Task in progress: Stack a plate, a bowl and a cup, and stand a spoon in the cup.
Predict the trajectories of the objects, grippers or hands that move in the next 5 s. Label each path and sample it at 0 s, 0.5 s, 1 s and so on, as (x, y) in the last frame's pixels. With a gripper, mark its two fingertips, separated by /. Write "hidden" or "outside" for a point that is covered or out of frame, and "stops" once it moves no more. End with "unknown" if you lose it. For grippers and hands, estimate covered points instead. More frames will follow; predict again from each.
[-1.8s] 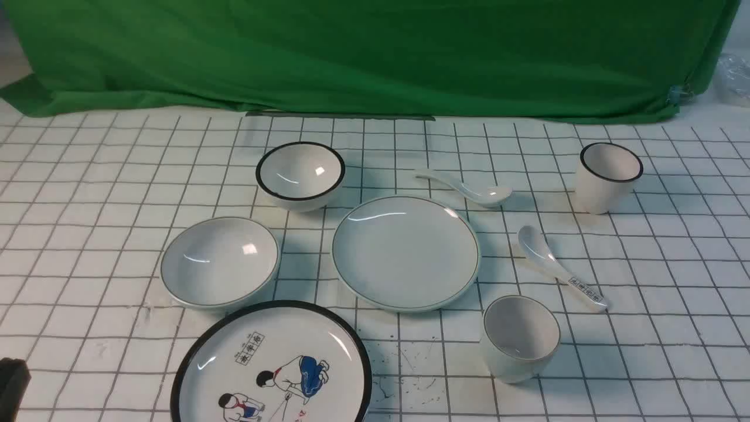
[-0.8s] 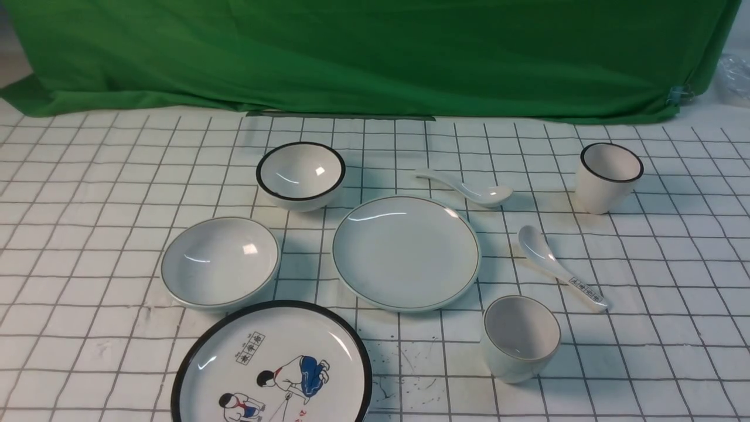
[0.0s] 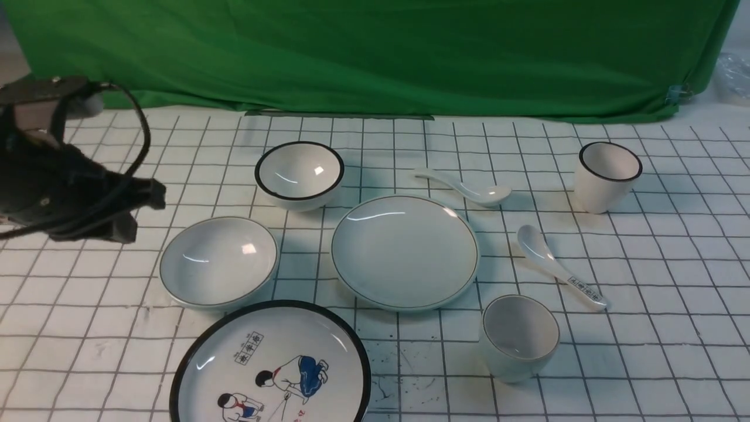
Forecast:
pale bowl with thin rim: (220, 264) (220, 264) (229, 239) (416, 173) (417, 224) (417, 240) stops
pale cup with thin rim: (520, 339) (520, 339) (520, 339) (520, 339) (520, 339) (520, 339) (519, 279) (480, 216) (429, 211) (419, 226) (418, 226)
robot's left gripper: (135, 232)/(136, 232) (157, 254)/(198, 249) (192, 237)/(196, 236) (376, 175)/(379, 175) (385, 241)/(388, 240) (358, 228)/(391, 222) (299, 117)/(299, 117) (209, 156)/(209, 156) (192, 167)/(192, 167) (188, 162)/(188, 162) (194, 171)/(195, 171)
robot's right gripper: outside (714, 264)/(723, 263) (713, 242)/(725, 242) (713, 237)/(727, 237) (711, 218)/(733, 218) (566, 244)/(614, 236) (509, 300)/(534, 292) (476, 115)/(483, 113) (421, 184)/(428, 183) (401, 164)/(439, 154) (434, 93)/(463, 84)

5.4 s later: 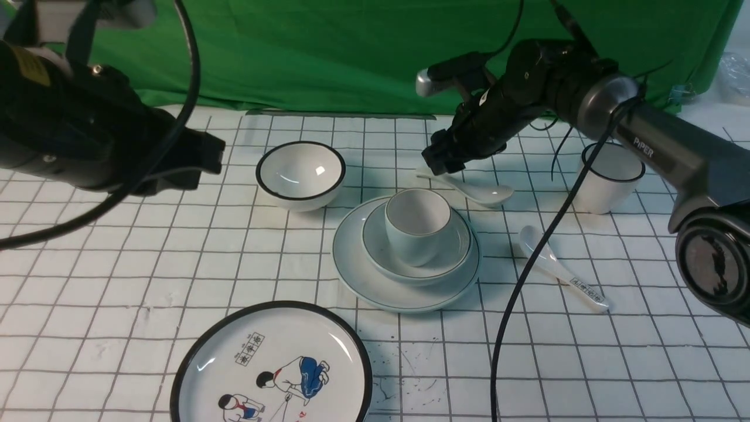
plain white spoon: (468, 189) (468, 188) (530, 78) (482, 82) (423, 133) hidden hidden (403, 195) stops
robot's left gripper: (200, 176)/(200, 176) (201, 176)/(201, 176) (203, 171)/(203, 171) (206, 165)/(207, 165) (207, 161)/(208, 161) (207, 161)/(207, 161) (207, 161)/(207, 161) (205, 164)/(205, 164) (152, 220)/(152, 220) (0, 280)/(0, 280) outside
robot's right gripper: (419, 138)/(446, 128) (424, 159)/(439, 152) (477, 29)/(489, 26) outside (390, 73)/(405, 70) (381, 115)/(395, 112) (369, 132)/(398, 123) outside outside outside outside

